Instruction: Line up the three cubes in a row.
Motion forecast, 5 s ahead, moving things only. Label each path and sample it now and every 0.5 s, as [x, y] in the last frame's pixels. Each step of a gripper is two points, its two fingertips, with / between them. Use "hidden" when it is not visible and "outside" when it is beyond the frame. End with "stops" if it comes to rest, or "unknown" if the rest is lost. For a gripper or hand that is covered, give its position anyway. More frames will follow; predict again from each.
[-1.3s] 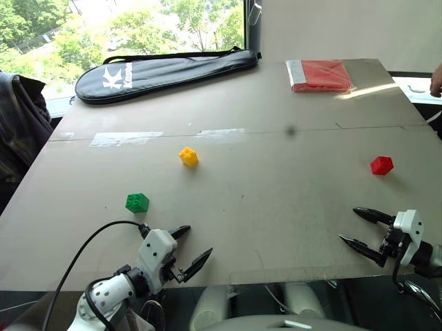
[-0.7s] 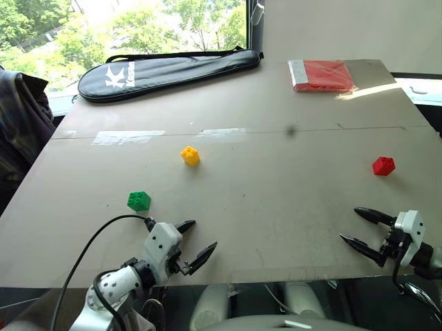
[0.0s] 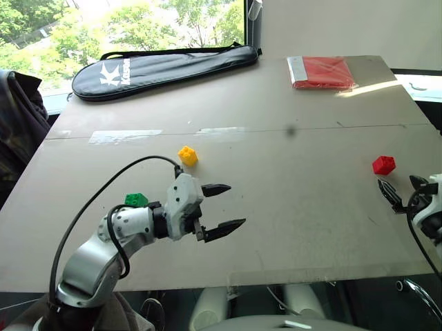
red cube: [383, 165] [365, 172] [346, 178] [325, 187] [309, 198] [312, 198] stops
left gripper: [231, 187]/[246, 219] [236, 186]/[247, 221] [241, 184]/[249, 223] [242, 186]/[247, 228] [233, 195]/[240, 236] [234, 194]/[243, 235] [235, 198]/[245, 237] [192, 188]/[220, 210] [140, 199]/[175, 206] [122, 202]/[158, 202] [126, 200]/[153, 197]
right gripper: [410, 176]/[378, 179] [382, 176]/[357, 183] [355, 176]/[337, 188] [326, 179]/[316, 196] [308, 189]/[304, 210] [308, 188]/[307, 213] [308, 185]/[311, 216] [323, 167]/[325, 201] [340, 172]/[343, 210] [347, 174]/[351, 214] [349, 173]/[353, 214]

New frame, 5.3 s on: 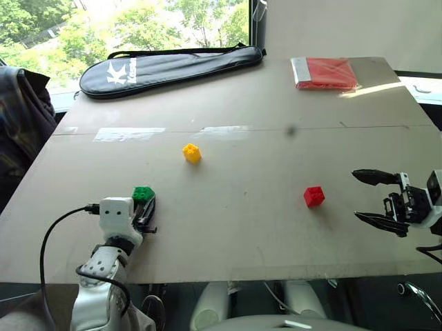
green cube: [143, 196] [219, 198] [281, 199] [285, 198] stops
left gripper: [132, 197]/[155, 194] [214, 195]/[227, 202] [280, 193]/[285, 209] [283, 190]/[289, 209] [284, 185]/[288, 214] [280, 185]/[285, 212] [284, 185]/[291, 211] [289, 184]/[297, 210] [285, 183]/[293, 211] [276, 178]/[284, 206] [268, 172]/[275, 201]
right gripper: [352, 172]/[354, 213] [350, 177]/[352, 217] [350, 181]/[351, 220] stops

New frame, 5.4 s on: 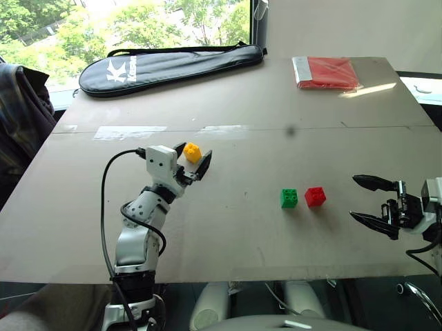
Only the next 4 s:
yellow cube: [189, 154] [189, 154] [195, 152] [226, 172] [260, 193] [262, 197] stops
left gripper: [186, 142]/[211, 150] [175, 154]/[200, 162] [188, 146]/[209, 157] [222, 168]/[234, 178] [259, 185]/[265, 202] [260, 188]/[267, 205] [260, 190]/[266, 210] [256, 189]/[260, 217] [229, 195]/[239, 221]
right gripper: [352, 177]/[349, 212] [353, 163]/[343, 194] [355, 164]/[345, 197] [354, 170]/[346, 203] [346, 187]/[343, 223] [346, 188]/[343, 224] [347, 186]/[343, 221] [348, 188]/[344, 223] [350, 195]/[345, 228]

